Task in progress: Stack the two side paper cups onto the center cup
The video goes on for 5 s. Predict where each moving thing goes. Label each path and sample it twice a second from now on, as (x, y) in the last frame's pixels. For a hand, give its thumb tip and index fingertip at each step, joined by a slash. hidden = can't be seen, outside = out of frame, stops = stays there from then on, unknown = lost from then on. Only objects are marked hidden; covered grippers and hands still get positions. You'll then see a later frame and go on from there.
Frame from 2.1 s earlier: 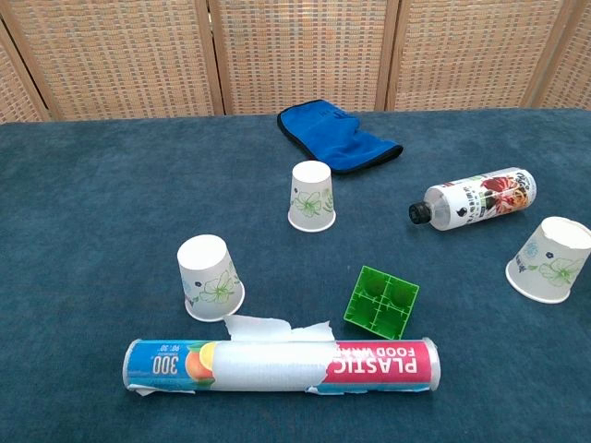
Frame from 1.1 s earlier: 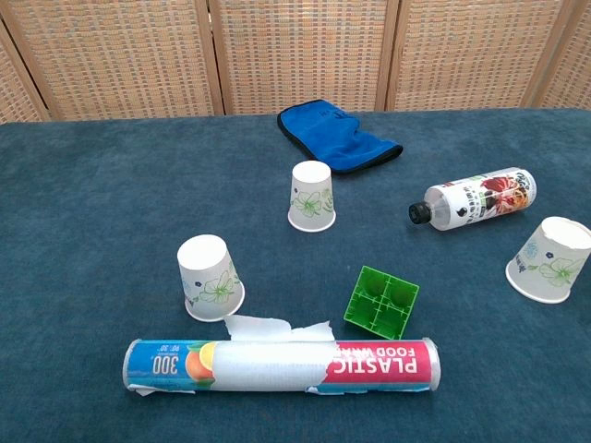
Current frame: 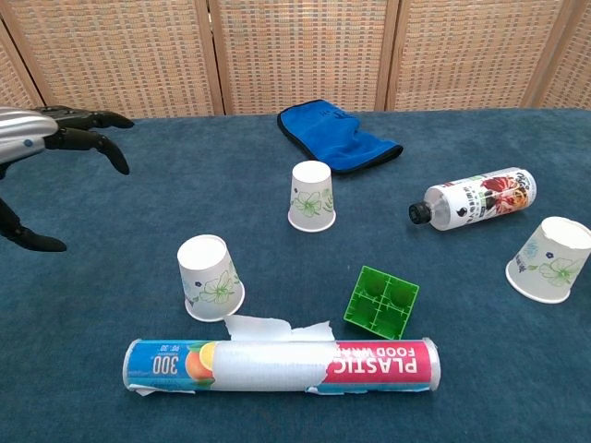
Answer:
white paper cup with flower print: (211, 279) (211, 279) (211, 279) (211, 279) (203, 283) (204, 247) (263, 177) (300, 148) (313, 148) (307, 166) (311, 192)
left robot hand: (65, 247)/(127, 173) (118, 259)/(180, 189) (147, 272)/(206, 206) (170, 280)/(225, 219) (181, 293)/(214, 249) (184, 257)/(211, 213) (246, 185)/(266, 140) (286, 156)/(304, 111) (301, 154)/(320, 111) (296, 160)/(321, 116) (291, 166)/(327, 103)

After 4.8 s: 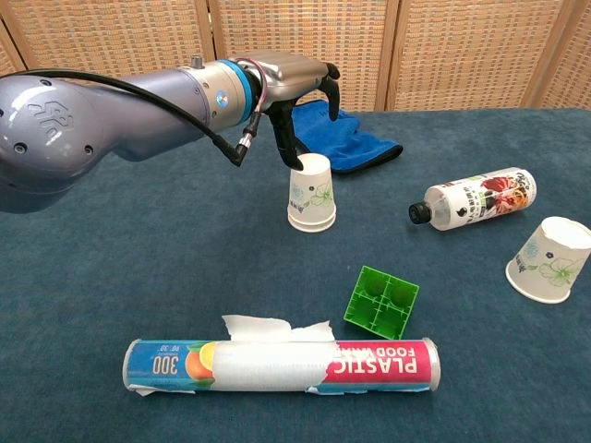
white paper cup with flower print: (549, 260) (549, 260) (549, 260) (549, 260) (549, 260) (549, 260) (552, 263) (529, 213) (437, 158) (338, 144) (319, 143)
left robot hand: (302, 168)/(333, 119) (274, 162)/(318, 78) (33, 194)/(74, 66) outside outside outside outside outside outside outside outside
right robot hand: outside outside outside outside (589, 247)/(549, 177) (589, 268)/(545, 206) (579, 272)/(553, 225) (555, 224)/(532, 175) (461, 168)/(438, 117) (358, 152)/(336, 102) (337, 151)/(318, 103)

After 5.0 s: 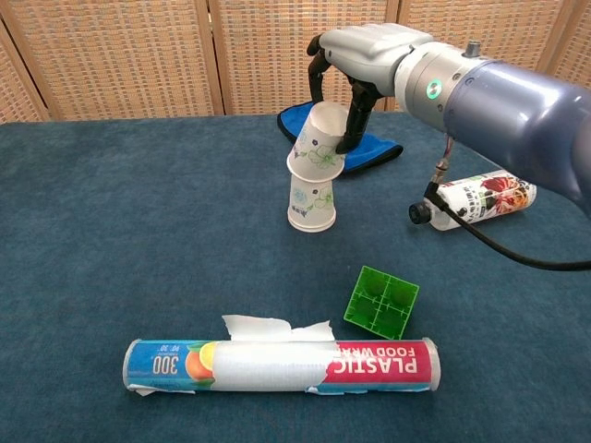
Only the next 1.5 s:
white paper cup with flower print: (319, 143) (314, 151) (311, 188) (311, 188)
right robot hand: (337, 151)/(318, 103) (331, 159)/(311, 114) (330, 157)/(302, 102) (414, 181)/(373, 99)

